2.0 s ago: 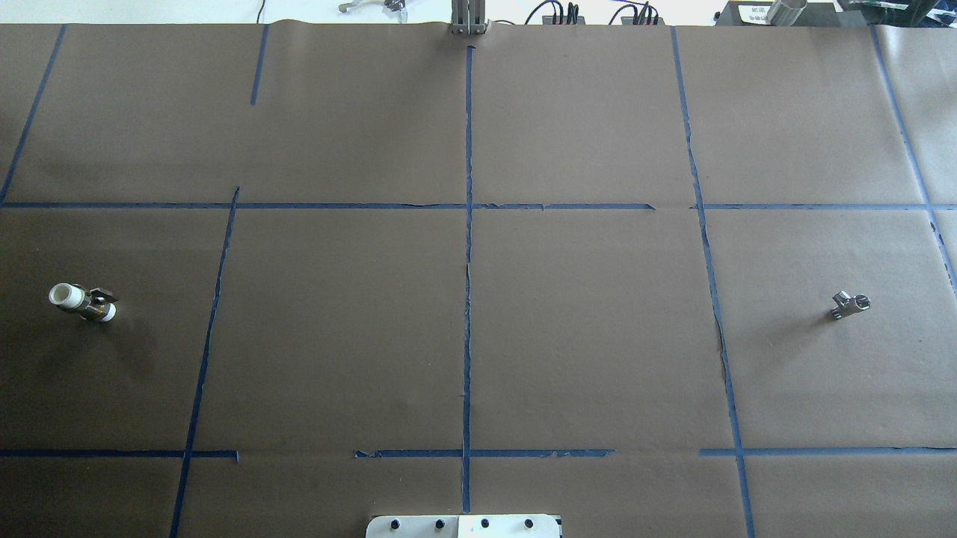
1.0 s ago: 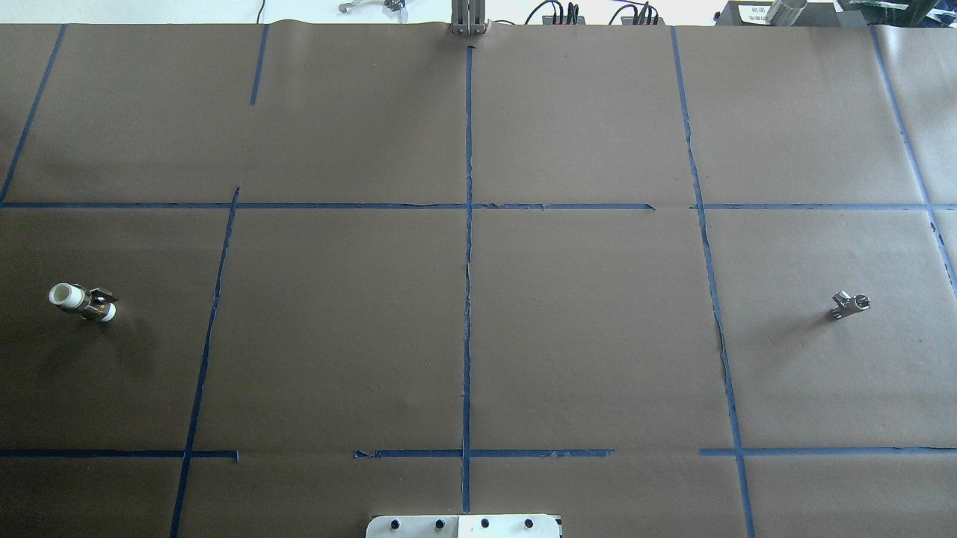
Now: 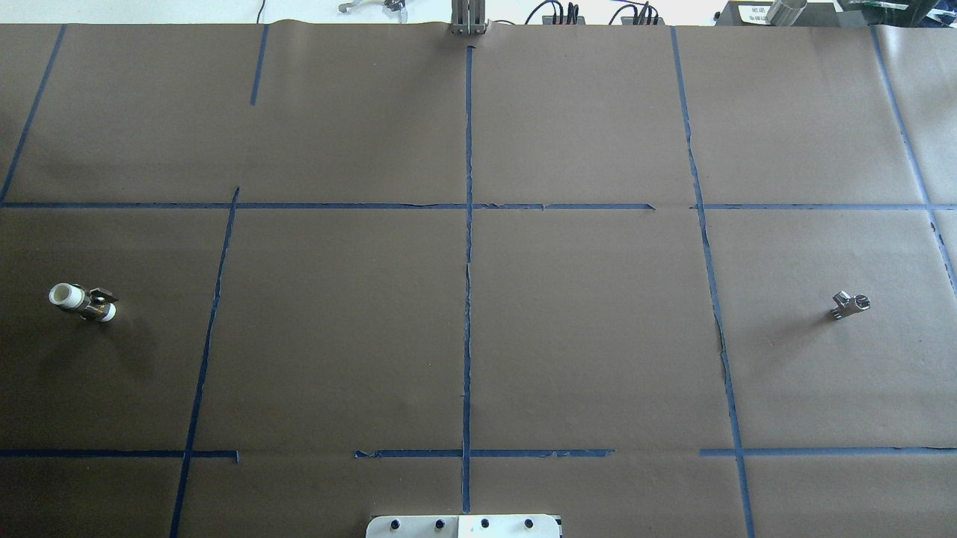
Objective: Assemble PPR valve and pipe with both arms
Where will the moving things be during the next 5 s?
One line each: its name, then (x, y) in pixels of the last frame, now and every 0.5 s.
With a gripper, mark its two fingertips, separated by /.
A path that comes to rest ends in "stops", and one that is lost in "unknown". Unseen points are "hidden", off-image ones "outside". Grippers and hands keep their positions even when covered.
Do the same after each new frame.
white PPR valve with metal handle: (84, 302) (84, 302) (84, 302) (84, 302) (84, 302) (84, 302) (84, 302) (88, 301) (118, 290) (241, 283) (416, 294)
robot's left gripper: outside outside outside/(50, 265) (28, 272)/(86, 282) (33, 276)/(89, 286) (37, 278)/(90, 287) (46, 287)/(89, 294) (61, 290)/(81, 294) (83, 273)/(104, 275) (250, 287)/(272, 286) (411, 285)/(433, 282)

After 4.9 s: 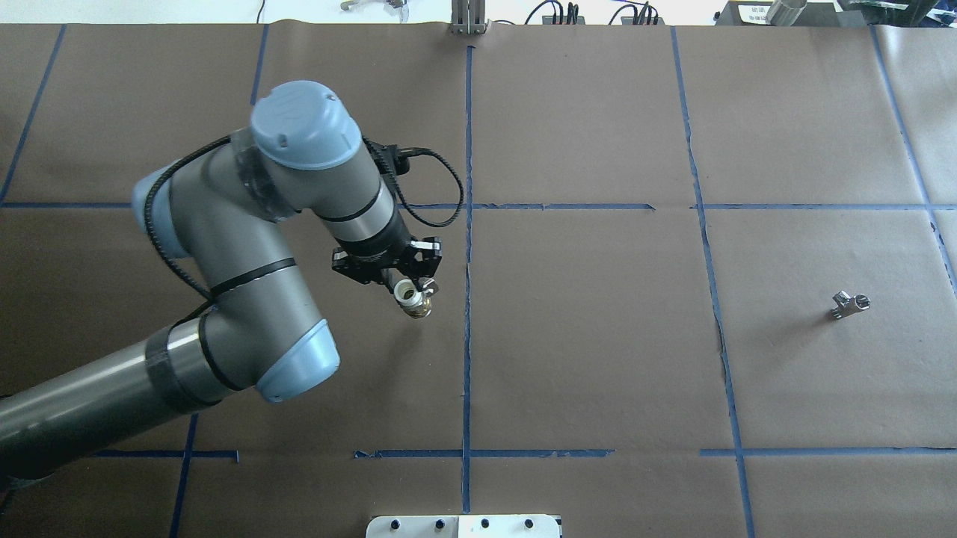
white PPR valve with metal handle: (411, 296) (450, 285) (465, 284) (468, 288) (470, 293) stops
robot's left gripper: (396, 288)/(418, 286) (446, 274)/(468, 270) (455, 278)/(477, 275) (456, 283)/(478, 281) (457, 287)/(479, 285) (449, 287)/(487, 283) (447, 281)/(502, 274) (418, 284)/(476, 276) (399, 290)/(456, 282) stops
robot's right gripper: outside outside outside outside outside outside outside outside (885, 290)/(933, 276) (860, 303)/(909, 283) (844, 311)/(891, 291)

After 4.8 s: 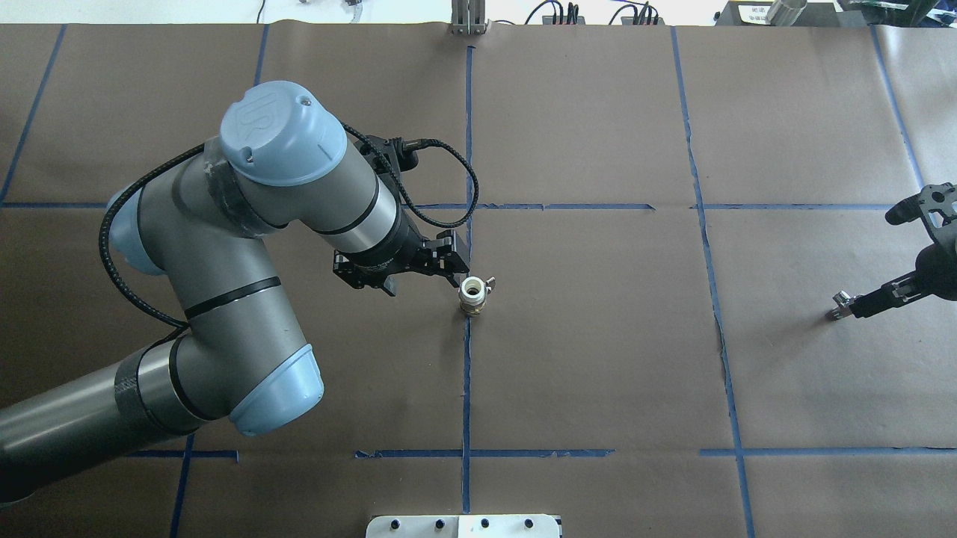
small chrome pipe fitting: (849, 305) (849, 305) (848, 305) (845, 301) (735, 283) (570, 277) (490, 276) (481, 278) (478, 279) stops
robot's left gripper: (397, 289)/(455, 281) (396, 289)/(454, 281) (396, 289)/(454, 281) (396, 289)/(454, 280) (382, 290)/(439, 282) (344, 299)/(399, 292) (328, 304)/(382, 296) (319, 307)/(375, 300) stops
robot's right gripper: (852, 310)/(900, 289) (838, 312)/(884, 291) (842, 311)/(872, 299) (838, 303)/(853, 297) (722, 274)/(739, 273) (550, 277)/(569, 282) (479, 271)/(499, 279) (473, 273)/(493, 282) (463, 270)/(482, 279) (464, 274)/(483, 282) (464, 280)/(483, 289)

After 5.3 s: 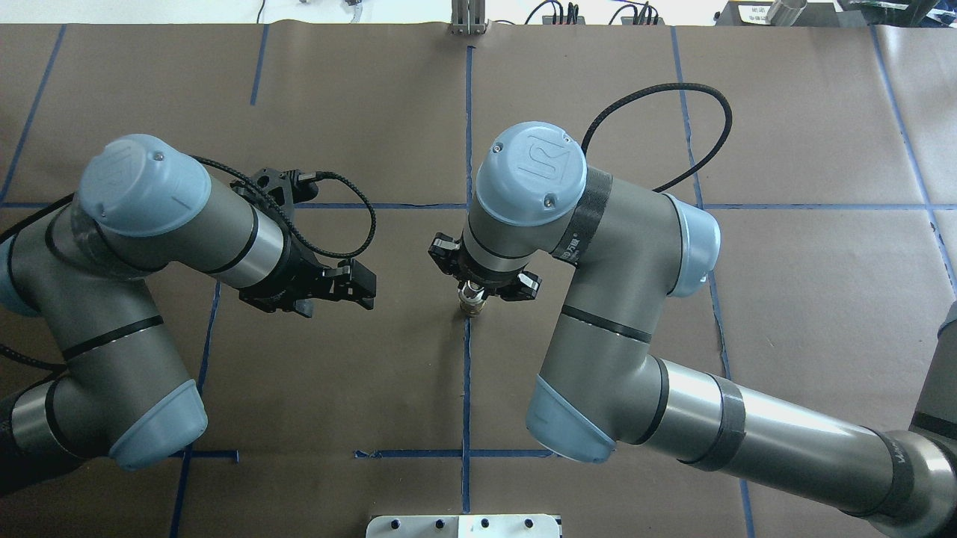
robot's left gripper: (315, 311)/(370, 303) (315, 311)/(370, 304) (315, 312)/(370, 304) (315, 312)/(371, 305) (316, 312)/(371, 304) (315, 312)/(371, 304) (310, 309)/(365, 302) (257, 289)/(314, 282) (167, 265)/(222, 273) (55, 235)/(111, 256) outside
robot's right gripper: (464, 284)/(483, 292) (464, 284)/(483, 292) (464, 279)/(483, 287) (465, 277)/(483, 285) (466, 278)/(485, 286) (452, 272)/(498, 291) (455, 259)/(513, 285) (559, 256)/(622, 282) (705, 230)/(771, 237) (881, 208)/(944, 204) outside

